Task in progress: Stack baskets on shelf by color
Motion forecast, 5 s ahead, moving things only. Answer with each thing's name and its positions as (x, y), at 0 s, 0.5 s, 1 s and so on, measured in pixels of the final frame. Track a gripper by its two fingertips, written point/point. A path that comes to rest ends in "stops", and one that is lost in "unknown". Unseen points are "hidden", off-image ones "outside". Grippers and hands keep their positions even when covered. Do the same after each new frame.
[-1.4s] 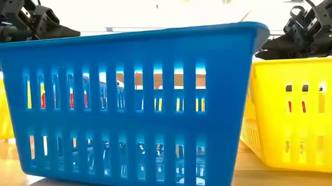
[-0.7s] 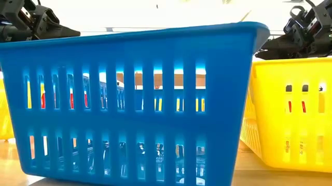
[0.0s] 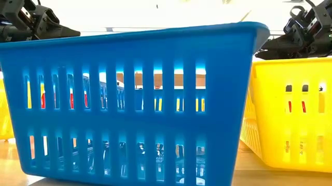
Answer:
robot's left gripper: (89, 48)/(84, 40) (89, 48)/(84, 40) (89, 48)/(84, 40) (89, 48)/(84, 40) (90, 48)/(85, 40) (92, 48)/(89, 41) (92, 51)/(91, 43) (93, 51)/(91, 44) (92, 36)/(90, 27) (92, 33)/(93, 23) (76, 60)/(83, 53)

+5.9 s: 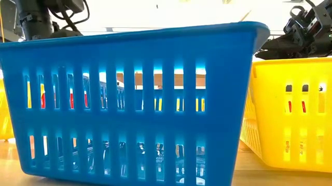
red plastic basket: (65, 104) (65, 104) (65, 104) (65, 104) (104, 56) (136, 19) (147, 21) hidden hidden (139, 66) (139, 66)
robot's left gripper: (53, 91)/(64, 89) (48, 102)/(59, 102) (53, 112)/(62, 113) (64, 109)/(64, 109) (103, 67)/(103, 67) (134, 16)/(134, 16) (141, 29)/(141, 29) (131, 44)/(131, 44) (125, 55)/(125, 55) (128, 63)/(128, 63) (127, 64)/(127, 64)

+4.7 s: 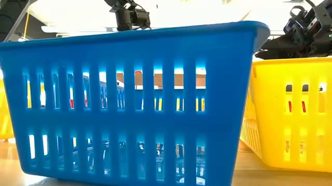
robot's left gripper: (128, 64)/(128, 64) (126, 64)/(126, 64) (125, 64)/(128, 64) (123, 59)/(127, 58) (122, 45)/(125, 44) (132, 36)/(134, 34) (128, 35)/(131, 33) (116, 33)/(118, 32) (112, 38)/(114, 36) (116, 36)/(118, 35) (116, 36)/(117, 35)
robot's right gripper: (260, 48)/(257, 55) (260, 48)/(257, 55) (260, 48)/(257, 55) (260, 48)/(257, 55) (260, 48)/(257, 55) (260, 47)/(257, 55) (265, 28)/(260, 40) (265, 11)/(260, 24) (267, 29)/(270, 41) (323, 34)/outside outside

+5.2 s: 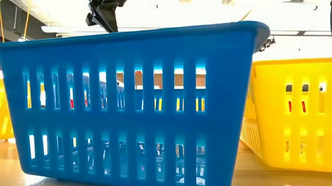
blue plastic basket: hidden hidden hidden hidden hidden hidden (264, 7) (234, 12) (217, 24) hidden (206, 65)
robot's right gripper: outside outside outside outside outside outside (267, 8)/(268, 8) (240, 8)/(240, 8) (221, 29)/(221, 29) (222, 57)/(222, 57) (220, 65)/(220, 65)

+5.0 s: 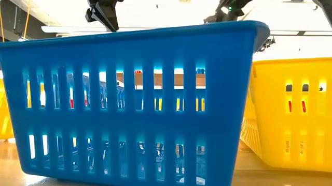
yellow plastic basket: (181, 108) (181, 108) (181, 108) (181, 108) (181, 108) (181, 108) (181, 108) (181, 108) (181, 108) (181, 108) (180, 100)
robot's left gripper: (116, 34)/(118, 32) (116, 34)/(118, 32) (116, 34)/(118, 32) (117, 34)/(118, 32) (116, 34)/(118, 32) (121, 31)/(123, 29) (132, 17)/(134, 12) (160, 22)/(159, 16) (173, 69)/(170, 69) (175, 97)/(172, 101) (172, 110)/(170, 113)
robot's right gripper: (220, 65)/(220, 65) (222, 66)/(222, 66) (222, 66)/(222, 66) (221, 66)/(224, 67) (222, 60)/(226, 61) (224, 41)/(228, 43) (226, 23)/(229, 26) (224, 17)/(227, 21) (225, 17)/(228, 21) (226, 18)/(229, 21) (227, 19)/(230, 22)

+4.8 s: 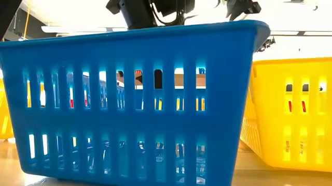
yellow plastic basket: (181, 108) (179, 87) (178, 66) (176, 44) (168, 14) (170, 21) hidden (175, 64) stops
robot's left gripper: (174, 107)/(171, 111) (172, 111)/(172, 111) (173, 89)/(173, 89) (170, 37)/(170, 37) (165, 16)/(165, 16) (166, 20)/(166, 20) (169, 46)/(169, 46) (169, 61)/(169, 61) (169, 61)/(170, 61) (170, 59)/(171, 60) (172, 40)/(173, 41)
robot's right gripper: (227, 18)/(230, 22) (227, 19)/(230, 22) (228, 19)/(231, 22) (229, 20)/(231, 23) (229, 22)/(232, 25) (229, 22)/(232, 25) (229, 22)/(232, 25) (229, 22)/(232, 25) (234, 22)/(237, 24) (234, 17)/(237, 20) (237, 10)/(239, 13)

